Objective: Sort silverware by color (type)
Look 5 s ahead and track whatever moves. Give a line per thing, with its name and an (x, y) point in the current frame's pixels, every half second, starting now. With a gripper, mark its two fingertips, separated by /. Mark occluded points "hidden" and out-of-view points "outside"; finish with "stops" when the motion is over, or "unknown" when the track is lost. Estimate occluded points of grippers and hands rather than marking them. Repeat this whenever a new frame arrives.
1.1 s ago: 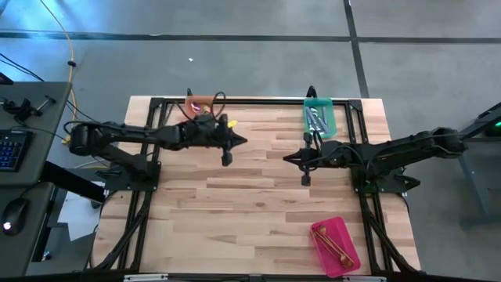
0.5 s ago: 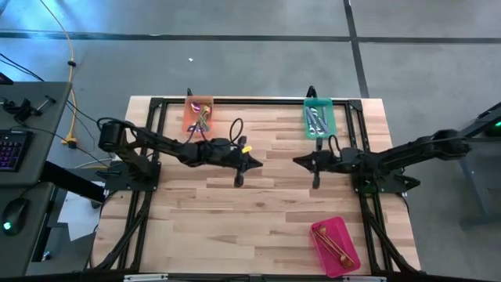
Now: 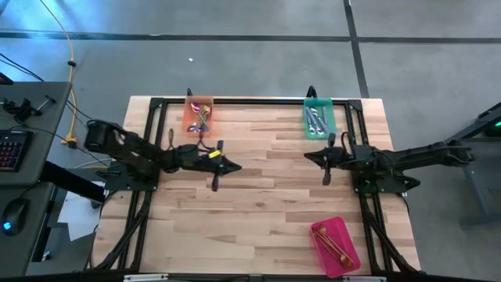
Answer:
robot's left gripper: (244, 168)/(244, 168) (218, 162)/(218, 162) (212, 161)/(212, 161) (199, 157)/(199, 157) (198, 153)/(198, 153) stops
robot's right gripper: (304, 155)/(304, 155) (312, 151)/(312, 151) (316, 150)/(316, 150) (317, 142)/(317, 142) (319, 136)/(319, 136) stops

